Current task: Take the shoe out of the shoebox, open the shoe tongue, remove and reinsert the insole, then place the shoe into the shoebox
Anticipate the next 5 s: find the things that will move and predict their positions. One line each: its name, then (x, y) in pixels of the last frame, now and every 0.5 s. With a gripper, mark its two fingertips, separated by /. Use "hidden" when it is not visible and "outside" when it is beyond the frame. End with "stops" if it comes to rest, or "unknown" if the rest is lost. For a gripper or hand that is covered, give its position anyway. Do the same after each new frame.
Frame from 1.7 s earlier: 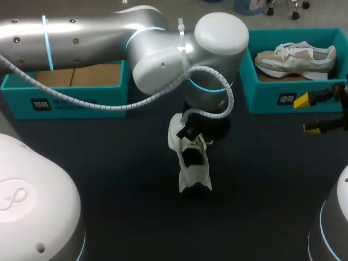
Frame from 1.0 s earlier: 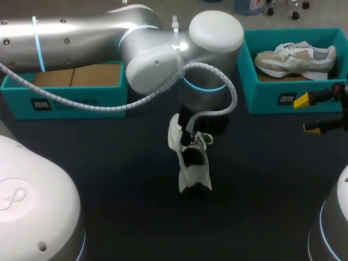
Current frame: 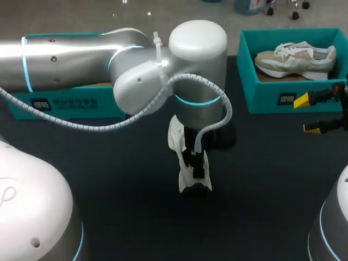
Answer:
white and black sneaker: (190, 156) (190, 156) (190, 156) (189, 141) (188, 123) (187, 107) (183, 98) (164, 99) (136, 92) (103, 83) (73, 74)
left gripper: (196, 148)/(199, 177) (195, 160)/(199, 183) (195, 172)/(199, 189) (196, 163)/(198, 178) (197, 150)/(198, 163) (197, 137)/(198, 149) (191, 130)/(192, 141) (165, 125)/(163, 136) (127, 113)/(123, 123) (87, 101)/(82, 110) (56, 91)/(50, 99)

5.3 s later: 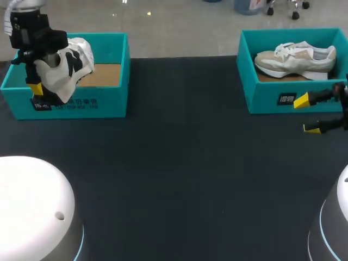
white and black sneaker: (64, 71) (64, 69) (40, 56) (21, 47) (24, 47) (30, 46) (36, 44) (42, 46) (48, 51) (56, 57) (62, 66)
left gripper: (45, 88)/(39, 95) (43, 86)/(36, 94) (24, 74)/(18, 81) (7, 67)/(3, 73) (3, 63)/(0, 69) (1, 58)/(0, 63) (0, 51)/(0, 54) (3, 49)/(0, 50) (7, 50)/(1, 50) (15, 53)/(7, 53) (23, 64)/(15, 64)

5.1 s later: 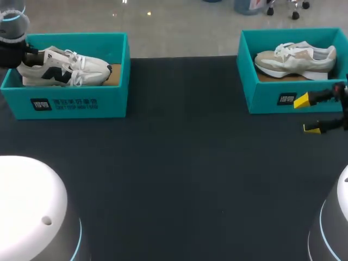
white and black sneaker: (64, 69) (66, 81) (68, 88) stops
left gripper: (25, 67)/(17, 67) (28, 81)/(21, 81) (32, 90)/(24, 90) (38, 91)/(21, 90) (45, 88)/(15, 87) (42, 73)/(9, 71) (37, 52)/(3, 50) (34, 43)/(1, 41) stops
right gripper: (294, 105)/(304, 129) (294, 105)/(304, 129) (294, 105)/(304, 129) (294, 105)/(304, 129) (294, 105)/(304, 129) (294, 105)/(304, 129) (294, 105)/(304, 129) (297, 94)/(309, 115) (304, 66)/(322, 82) (303, 49)/(328, 57) (301, 47)/(330, 52)

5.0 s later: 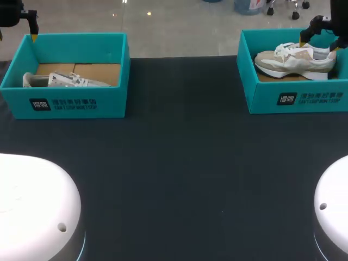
beige and white sneaker: (296, 61) (296, 61) (296, 61) (296, 61) (296, 61) (296, 61) (296, 61) (296, 61) (296, 61) (297, 59) (298, 50)
right gripper: (301, 47)/(330, 52) (303, 44)/(334, 50) (301, 44)/(333, 48) (307, 44)/(339, 49) (313, 45)/(344, 50) (317, 48)/(346, 53) (321, 53)/(345, 58) (323, 59)/(340, 62) (324, 63)/(339, 66) (330, 65)/(337, 68) (333, 56)/(339, 59)

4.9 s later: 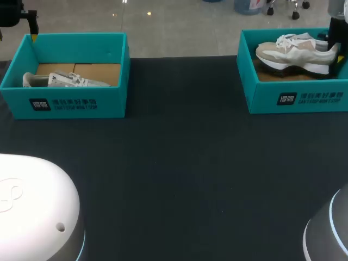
beige and white sneaker: (297, 53) (300, 39) (295, 29) (295, 27) (288, 37) (271, 60) (253, 83) (250, 83) (230, 102) (203, 131) (195, 144)
right gripper: (332, 59)/(338, 62) (337, 44)/(344, 47) (334, 31)/(341, 33) (336, 27)/(343, 29) (331, 36)/(338, 38) (317, 55)/(325, 57) (303, 74)/(312, 77) (300, 74)/(308, 77) (283, 92)/(291, 95) (259, 119)/(266, 121) (248, 131)/(256, 133)

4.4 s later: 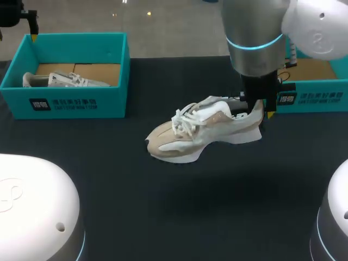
beige and white sneaker: (204, 129) (197, 142) (189, 154) (183, 165) (181, 169) stops
right gripper: (261, 116)/(269, 119) (251, 129)/(258, 131) (240, 141)/(247, 143) (230, 153)/(239, 154) (219, 160)/(240, 161) (214, 158)/(237, 163) (216, 144)/(228, 160) (218, 131)/(219, 156) (224, 125)/(223, 155) (234, 125)/(237, 155) (253, 125)/(257, 153)

